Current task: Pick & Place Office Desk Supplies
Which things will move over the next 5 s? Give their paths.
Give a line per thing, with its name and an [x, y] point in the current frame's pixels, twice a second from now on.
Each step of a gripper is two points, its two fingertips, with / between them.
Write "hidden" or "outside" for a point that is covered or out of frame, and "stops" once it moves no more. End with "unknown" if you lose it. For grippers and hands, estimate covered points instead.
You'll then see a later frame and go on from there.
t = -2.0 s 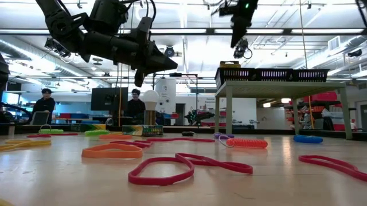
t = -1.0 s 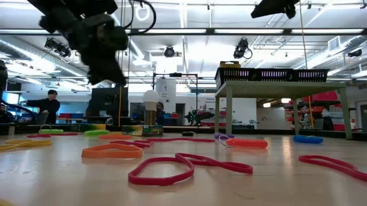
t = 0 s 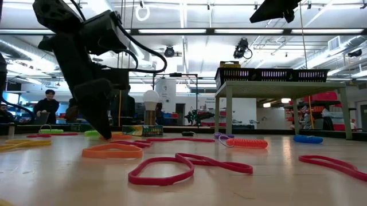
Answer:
orange rubber band: [115, 136] [128, 94] [160, 65] [178, 58] [203, 45] [231, 29] [263, 65] hidden hidden hidden hidden
robot's left gripper: [106, 141]/[107, 141] [127, 88]/[127, 88] [161, 60]/[161, 60] [184, 49]/[184, 49] [182, 57]/[182, 51] [167, 60]/[167, 56] [163, 66]/[163, 65] [163, 67]/[163, 65] [163, 66]/[163, 64] [162, 61]/[162, 59] [165, 43]/[165, 41]
robot's right gripper: [250, 21]/[250, 21] [250, 20]/[250, 21] [220, 37]/[220, 38] [187, 56]/[189, 57] [192, 50]/[193, 50] [233, 28]/[233, 28] [263, 64]/[263, 64] [260, 75]/[262, 73] [266, 74]/[273, 73] [264, 71]/[277, 74] [268, 62]/[278, 65]

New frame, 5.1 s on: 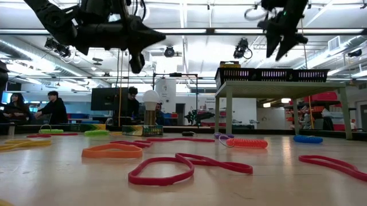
green spiral keychain: [96, 133] [96, 133] [96, 133] [96, 133] [108, 120] [129, 96] [150, 72] [174, 55] [199, 40] hidden hidden
robot's left gripper: [165, 37]/[165, 35] [174, 18]/[174, 17] [138, 53]/[138, 53] [103, 106]/[105, 105] [91, 132]/[98, 130] [94, 130]/[95, 130] [143, 75]/[143, 75] [186, 45]/[186, 45] [199, 38]/[200, 37] [200, 36]/[201, 33] [174, 45]/[177, 39]
robot's right gripper: [267, 57]/[275, 60] [252, 34]/[252, 34] [251, 30]/[252, 31] [251, 33]/[252, 33] [250, 31]/[251, 32] [250, 30]/[250, 31] [239, 28]/[239, 29] [203, 23]/[206, 31] [205, 30]/[208, 38] [206, 32]/[206, 33] [249, 27]/[249, 28]

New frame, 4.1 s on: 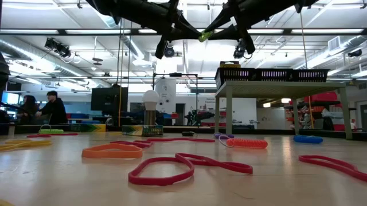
robot's left gripper: [200, 36]/[200, 36] [195, 35]/[197, 29] [176, 47]/[178, 43] [177, 51]/[177, 50] [178, 48]/[178, 47] [174, 56]/[174, 55] [170, 60]/[170, 59] [164, 72]/[164, 71] [153, 79]/[153, 79] [140, 86]/[140, 86] [100, 82]/[101, 79]
robot's right gripper: [205, 32]/[208, 38] [209, 27]/[210, 28] [269, 31]/[270, 31] [291, 68]/[292, 68] [290, 75]/[294, 75] [289, 63]/[297, 64] [283, 40]/[284, 41] [260, 38]/[260, 38] [243, 36]/[244, 36] [254, 55]/[254, 55] [247, 80]/[247, 80]

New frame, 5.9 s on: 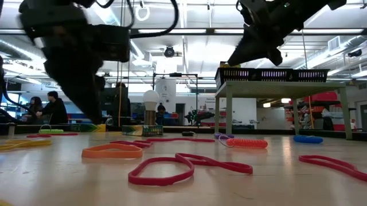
red rubber band: [131, 144] [131, 144] [130, 143] [143, 126] [159, 104] [175, 82] [185, 73] [213, 52] [248, 13] [261, 33] [262, 51]
robot's left gripper: [103, 123]/[101, 119] [146, 130]/[151, 126] [135, 146]/[137, 146] [152, 67]/[152, 67] [172, 52]/[172, 52] [178, 39]/[178, 38] [179, 35]/[179, 32] [167, 16]/[168, 7] [155, 47]/[155, 46] [151, 49]/[151, 49] [151, 49]/[151, 49]
robot's right gripper: [229, 64]/[230, 64] [231, 65]/[231, 66] [232, 66]/[232, 66] [229, 61]/[229, 62] [204, 46]/[204, 56] [179, 57]/[182, 64] [179, 51]/[179, 52] [214, 32]/[214, 32] outside [260, 14]/[260, 14] [262, 55]/[262, 55]

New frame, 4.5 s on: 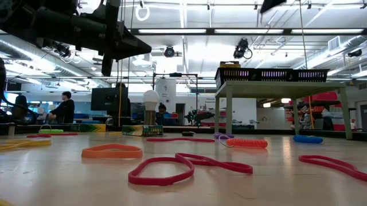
red rubber band: [261, 33] [262, 51] [262, 69] hidden hidden hidden hidden hidden hidden hidden hidden
robot's left gripper: [151, 49]/[151, 49] [151, 49]/[151, 49] [151, 50]/[151, 50] [151, 51]/[151, 50] [151, 51]/[151, 51] [151, 51]/[151, 51] [153, 51]/[153, 50] [162, 37]/[162, 35] [180, 2]/[180, 2] [152, 23]/[152, 22] [134, 72]/[134, 71]
robot's right gripper: [260, 14]/[260, 14] [262, 55]/[262, 55] [264, 62]/[266, 62] [258, 63]/[269, 64] [259, 64]/[271, 66] [262, 60]/[273, 55] [252, 39]/[257, 39] [245, 28]/[246, 29] [245, 29]/[245, 30] [266, 19]/[266, 20] [269, 21]/[269, 21]

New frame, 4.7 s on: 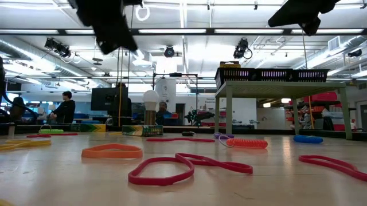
purple spiral keychain: [224, 136] [224, 136] [224, 136] [224, 136] [224, 136] [224, 136] [228, 135] [238, 134] [241, 137] stops
robot's left gripper: [136, 52]/[136, 50] [133, 75]/[133, 75] [138, 87]/[138, 86] [152, 79]/[152, 79] [144, 78]/[144, 78] [143, 78]/[143, 77] [141, 78]/[141, 78] [137, 75]/[137, 74] [131, 72]/[131, 71] stops
robot's right gripper: [270, 24]/[270, 24] [268, 17]/[268, 18] [268, 21]/[268, 21] [261, 81]/[264, 85] [238, 121]/[254, 129] [231, 130]/[247, 137] [232, 134]/[240, 138] [244, 129]/[244, 129] [236, 123]/[248, 126] [231, 128]/[240, 128] [230, 136]/[237, 136]

